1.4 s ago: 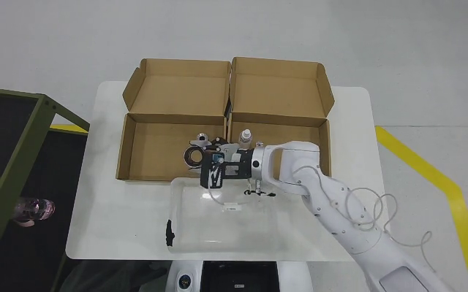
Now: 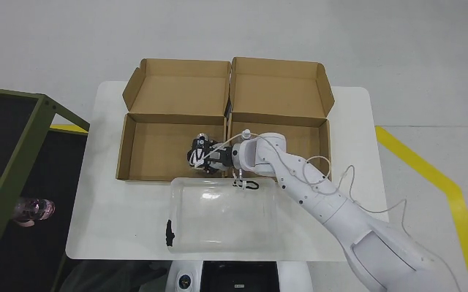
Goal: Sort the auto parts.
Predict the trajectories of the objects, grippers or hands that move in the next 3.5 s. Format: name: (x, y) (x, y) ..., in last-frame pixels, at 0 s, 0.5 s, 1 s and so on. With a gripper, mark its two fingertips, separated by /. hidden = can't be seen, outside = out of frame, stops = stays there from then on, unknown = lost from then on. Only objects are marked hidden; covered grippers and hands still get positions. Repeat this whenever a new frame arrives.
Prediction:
robot's right gripper: (193, 167)/(196, 148) (192, 167)/(195, 144) (184, 162)/(188, 129) (192, 168)/(198, 128) (223, 173)/(241, 123) (264, 168)/(296, 124) (295, 169)/(334, 134) (315, 168)/(358, 138)

